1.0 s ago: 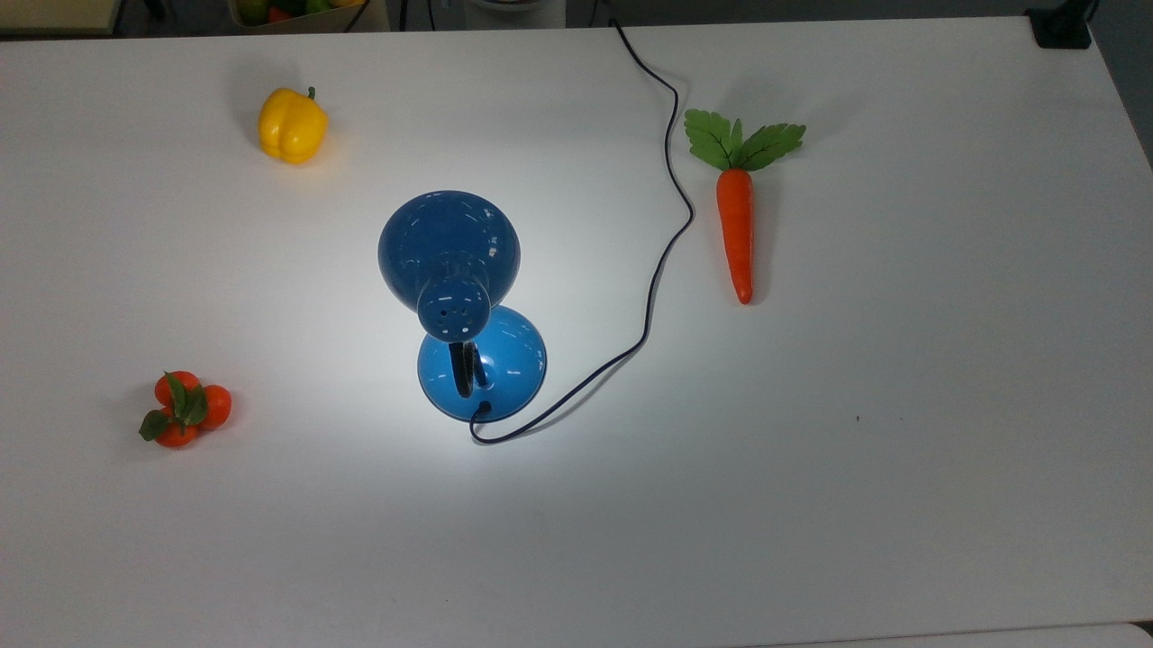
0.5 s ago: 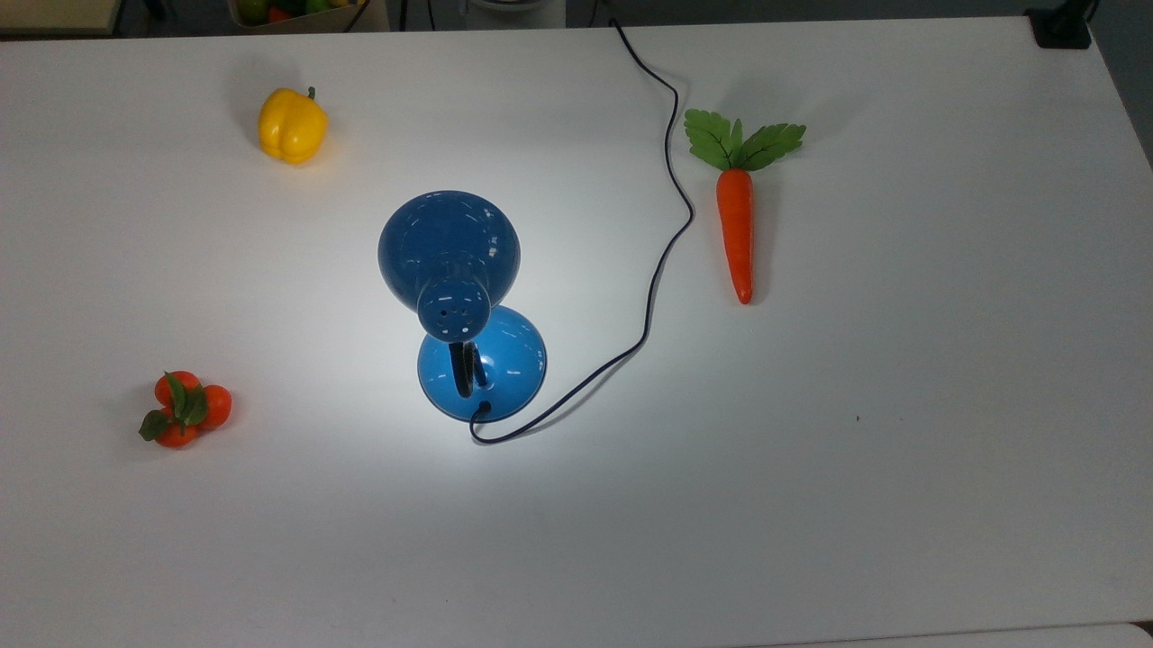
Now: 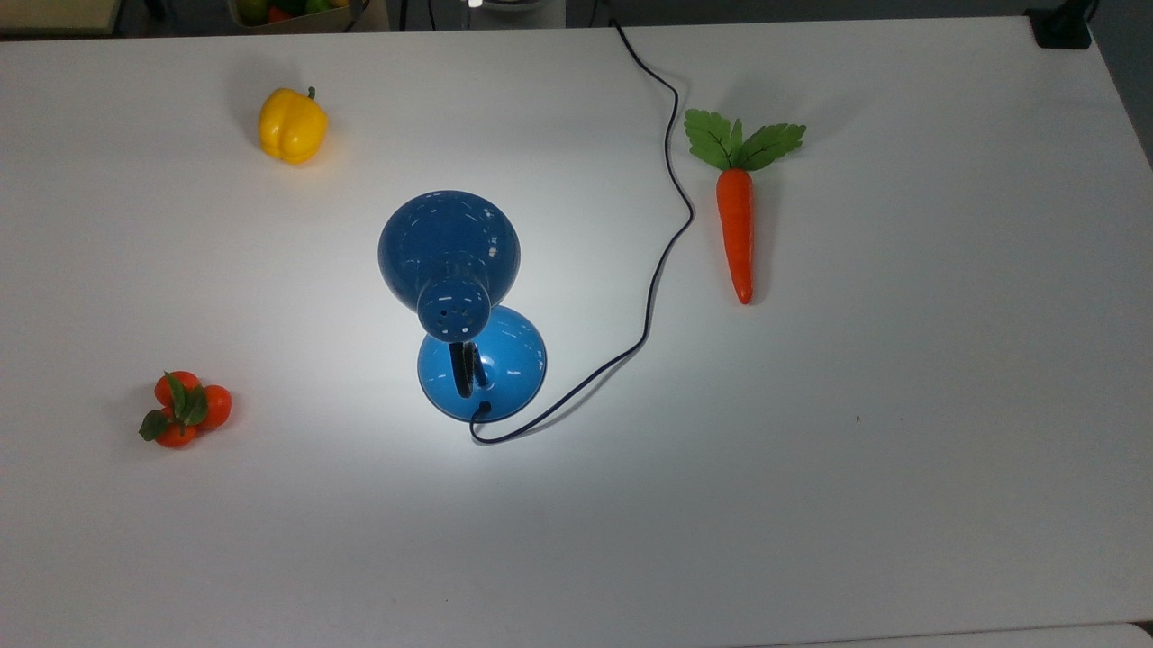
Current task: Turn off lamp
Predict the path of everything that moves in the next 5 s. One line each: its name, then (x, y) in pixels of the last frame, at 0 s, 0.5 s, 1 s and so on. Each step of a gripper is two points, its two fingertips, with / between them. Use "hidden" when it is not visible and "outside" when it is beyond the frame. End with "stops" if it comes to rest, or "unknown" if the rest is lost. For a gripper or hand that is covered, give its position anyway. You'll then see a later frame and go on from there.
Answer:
robot gripper: (357, 23)/(467, 25) (388, 34)/(439, 36) (407, 37)/(420, 38) (417, 115)/(426, 115) (431, 185)/(440, 185) (444, 248)/(453, 248) (469, 296)/(478, 296) (477, 319)/(486, 319) (477, 318)/(486, 318) (473, 283)/(482, 283) (466, 221)/(473, 221)

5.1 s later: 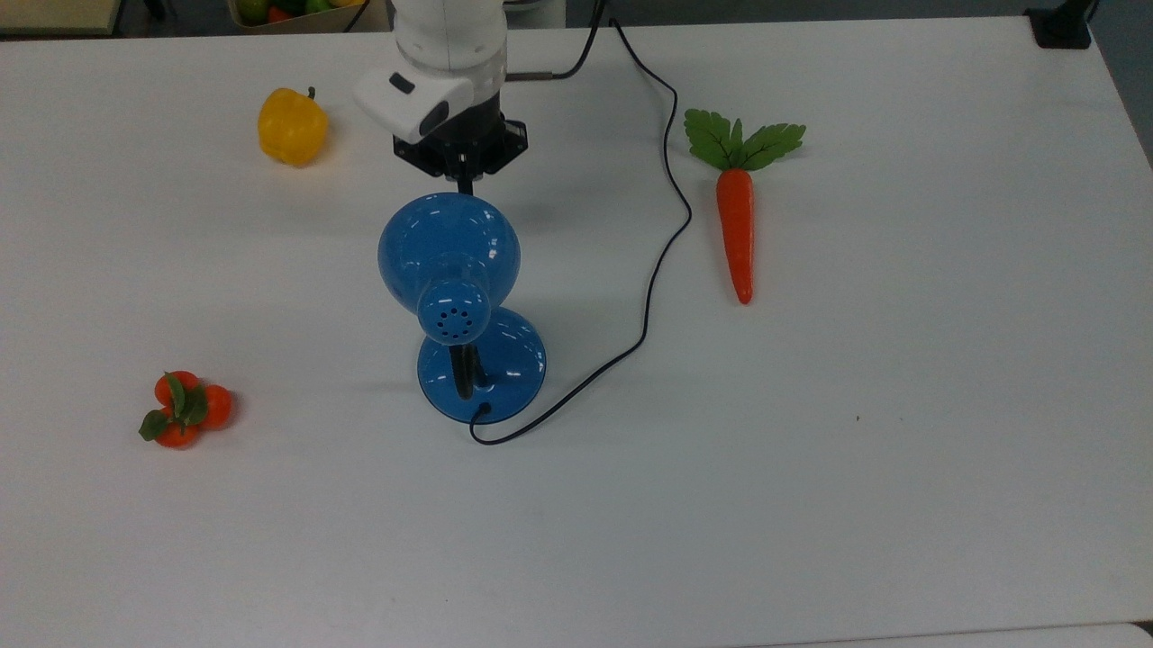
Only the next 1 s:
robot gripper: (463, 198)/(470, 198) (447, 110)/(455, 110) (450, 37)/(459, 37)

